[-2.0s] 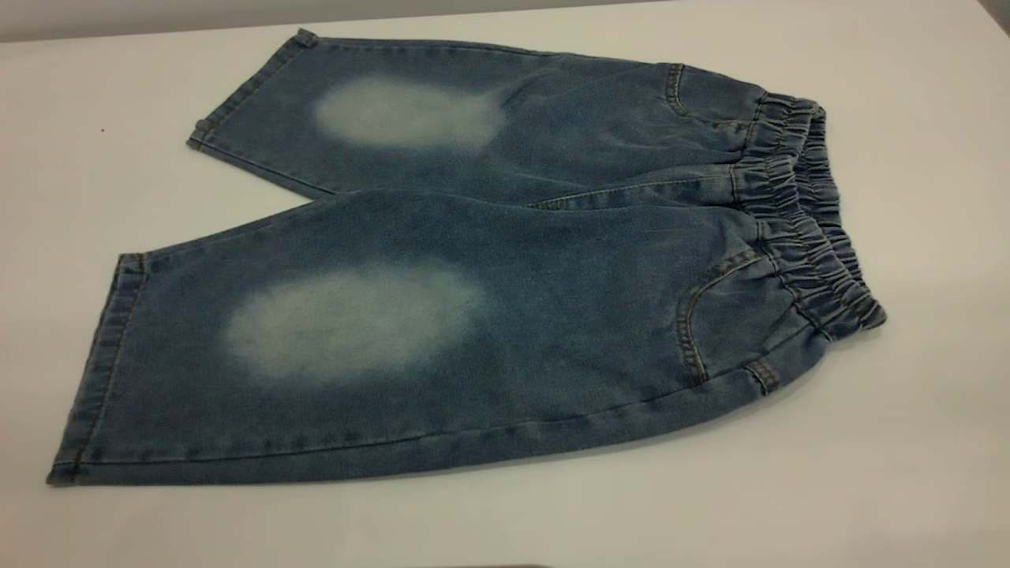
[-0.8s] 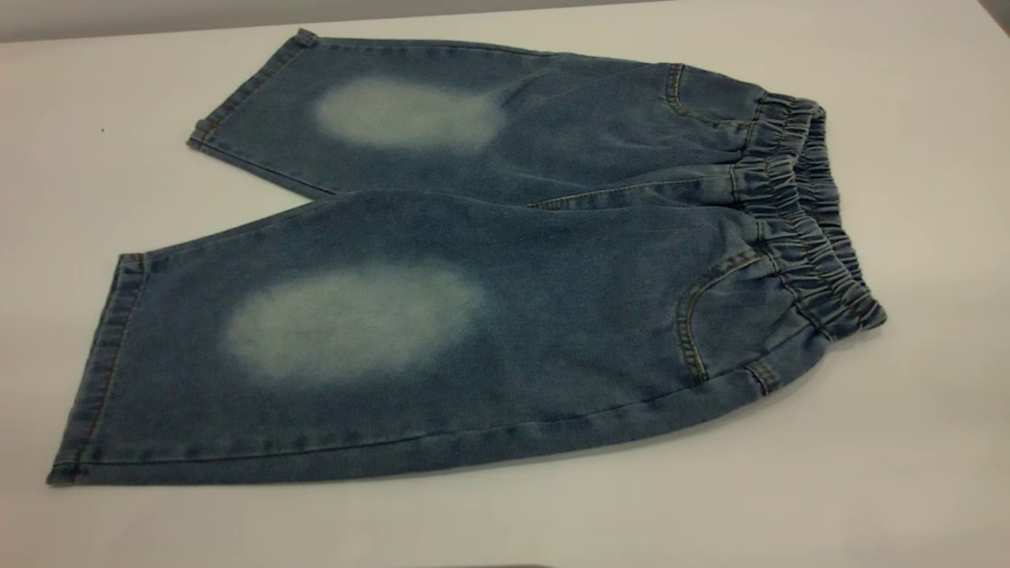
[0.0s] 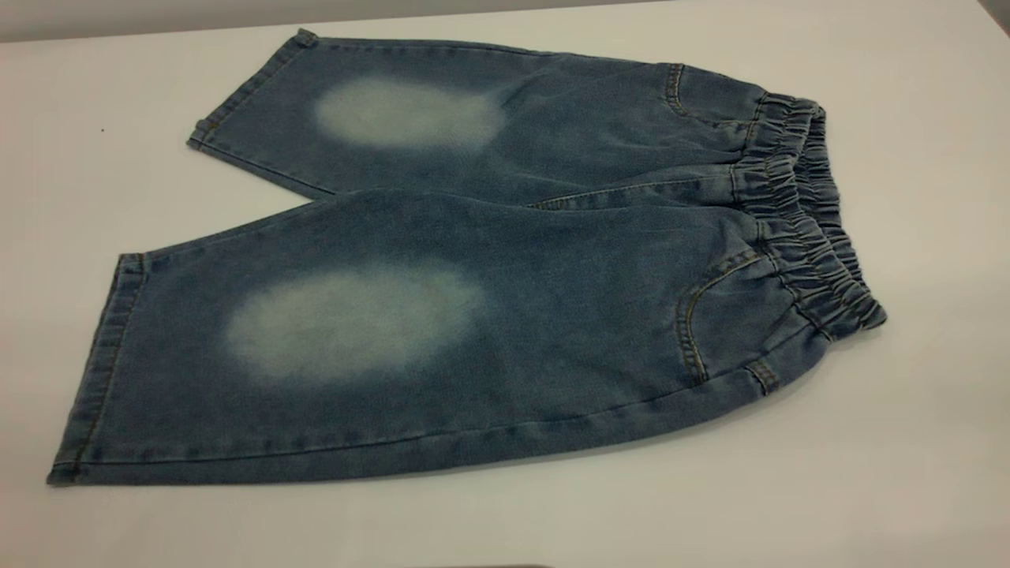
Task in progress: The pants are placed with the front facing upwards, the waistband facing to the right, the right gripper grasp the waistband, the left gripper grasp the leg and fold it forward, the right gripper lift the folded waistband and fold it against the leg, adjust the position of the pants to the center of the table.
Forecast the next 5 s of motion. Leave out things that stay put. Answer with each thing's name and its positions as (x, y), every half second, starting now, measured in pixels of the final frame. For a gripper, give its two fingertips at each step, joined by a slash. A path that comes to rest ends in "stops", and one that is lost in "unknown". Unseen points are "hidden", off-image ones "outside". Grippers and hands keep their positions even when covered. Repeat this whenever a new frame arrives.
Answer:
robot's right gripper: outside outside outside (850, 224)/(921, 269) (767, 273)/(829, 318) (775, 308)/(837, 346) (806, 312)/(871, 343) (805, 301)/(869, 326) (788, 287)/(846, 313) (792, 295)/(850, 325) (762, 277)/(814, 306)

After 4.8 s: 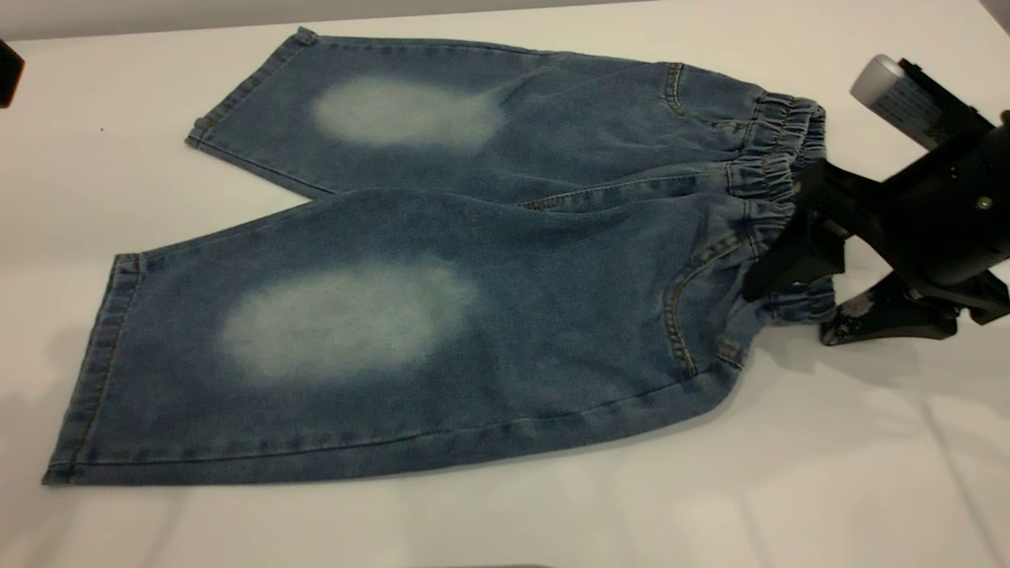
robot's left gripper: outside outside outside outside outside outside/(40, 377) (53, 388)/(87, 426) (78, 403)/(113, 440) (99, 410)/(110, 422) (83, 349)/(86, 353) outside
robot's right gripper: (761, 295)/(815, 326) (773, 218)/(817, 254) (779, 271)/(821, 305) (782, 276)/(811, 299) (795, 283)/(798, 286) (790, 276)/(793, 279) (790, 276)/(793, 279) (790, 276)/(793, 279) (787, 274)/(791, 277) (775, 241)/(779, 245) (834, 309)/(839, 314)

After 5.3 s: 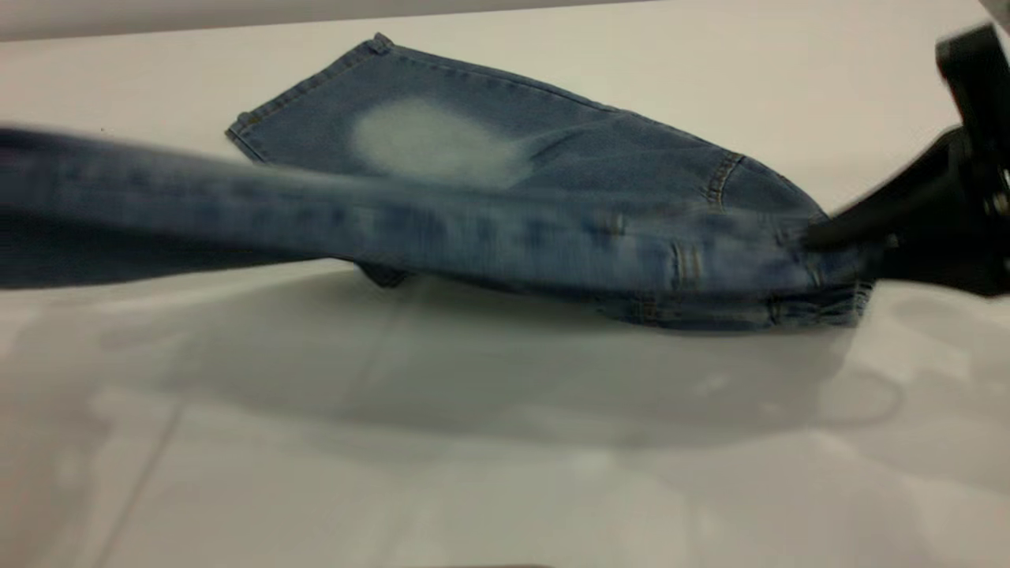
blue denim pants: (461, 208) (508, 192) (533, 185) (540, 180) (538, 175) (538, 175) (538, 175) (542, 173) (553, 173) (565, 175) (575, 175)
robot's left gripper: outside outside/(130, 1) outside/(270, 2) (311, 5)/(331, 16) (303, 3)/(338, 9) outside outside outside outside (528, 123)/(567, 138) (631, 192)/(674, 209)
robot's right gripper: (818, 244)/(822, 251) (783, 164)/(786, 171) (777, 169)/(779, 177) (785, 148)/(790, 163) (769, 107)/(781, 161) (734, 160)/(762, 224) (728, 228)/(783, 296) (750, 233)/(798, 299) (796, 252)/(814, 273) (807, 167)/(812, 170) (780, 6)/(784, 8)

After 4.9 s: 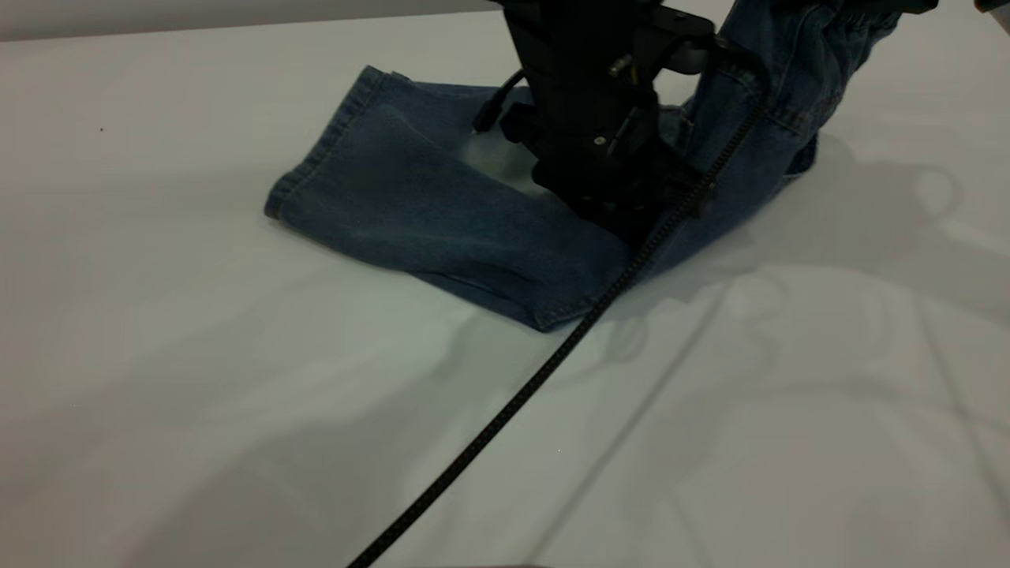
blue denim pants: (576, 177) (567, 168) (561, 161) (558, 162) (537, 167) (518, 172) (503, 185) stops
robot's left gripper: (626, 190)/(668, 207) (497, 95)/(534, 112) (504, 168)/(539, 181) (460, 58)/(496, 77) outside outside outside outside (452, 77)/(480, 91) (453, 156)/(483, 168) (474, 172)/(513, 179)
robot's right gripper: (782, 2)/(786, 5) outside/(782, 2) outside outside outside (426, 42)/(432, 41) (335, 116)/(397, 102) (529, 63)/(592, 71) (691, 20)/(752, 29) stops

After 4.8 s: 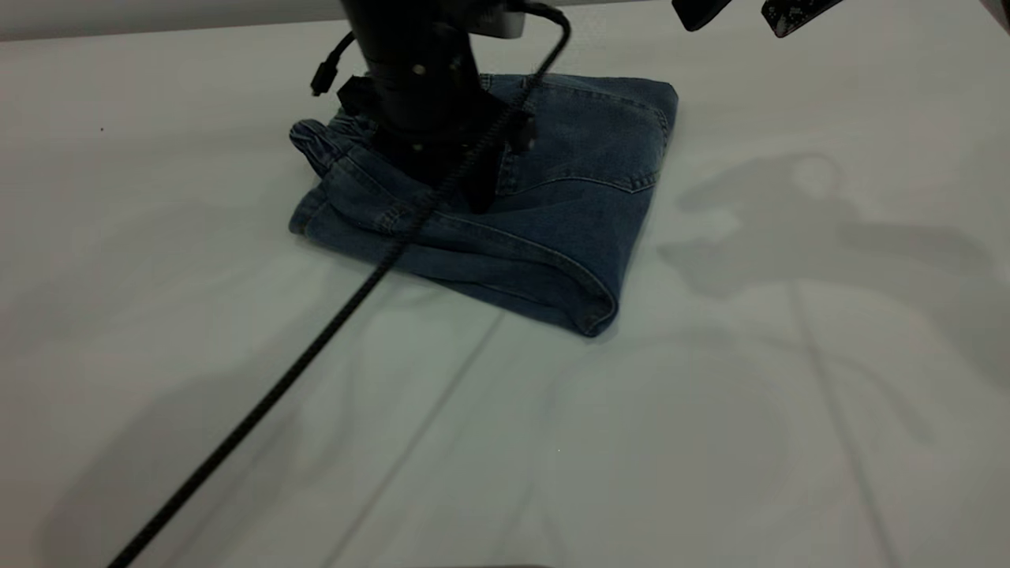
robot's left gripper: (467, 168)/(503, 177) (503, 168)/(546, 163) (490, 181)/(529, 165) (458, 170)/(498, 153) outside outside outside outside outside outside outside
robot's right gripper: (695, 16)/(754, 23) (697, 19)/(756, 25) (700, 25)/(759, 31) (701, 30)/(759, 36) outside outside outside outside outside outside outside

